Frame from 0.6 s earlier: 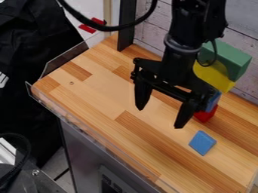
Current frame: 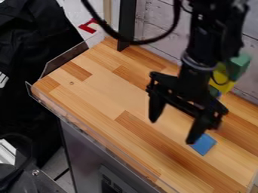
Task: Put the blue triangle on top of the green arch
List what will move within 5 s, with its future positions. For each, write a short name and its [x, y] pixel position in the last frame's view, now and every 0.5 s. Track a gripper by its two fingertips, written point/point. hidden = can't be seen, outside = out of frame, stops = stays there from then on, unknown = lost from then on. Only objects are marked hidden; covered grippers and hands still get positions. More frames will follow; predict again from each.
blue triangle block: [202, 143] [202, 143] [202, 143] [202, 143] [201, 142] [196, 142] [187, 126] [203, 77] [223, 47] [236, 32] [232, 37]
black robot gripper: [153, 121]/[189, 143] [161, 128]/[196, 149] [169, 135]/[203, 155] [178, 142]/[210, 162] [183, 143]/[210, 159] [182, 143]/[204, 156] [171, 129]/[196, 142] [184, 79]/[215, 93] [203, 50]/[237, 63] [216, 36]/[250, 47] [213, 40]/[246, 51]

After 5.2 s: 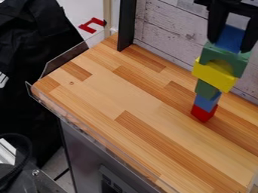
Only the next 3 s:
blue triangle block: [230, 39] [234, 41] [229, 42] [225, 44] stops
black robot gripper: [212, 42]/[244, 52] [217, 44]/[247, 54] [213, 44]/[243, 54] [206, 43]/[242, 54] [200, 37]/[244, 49] [180, 27]/[231, 44] [163, 21]/[218, 44]

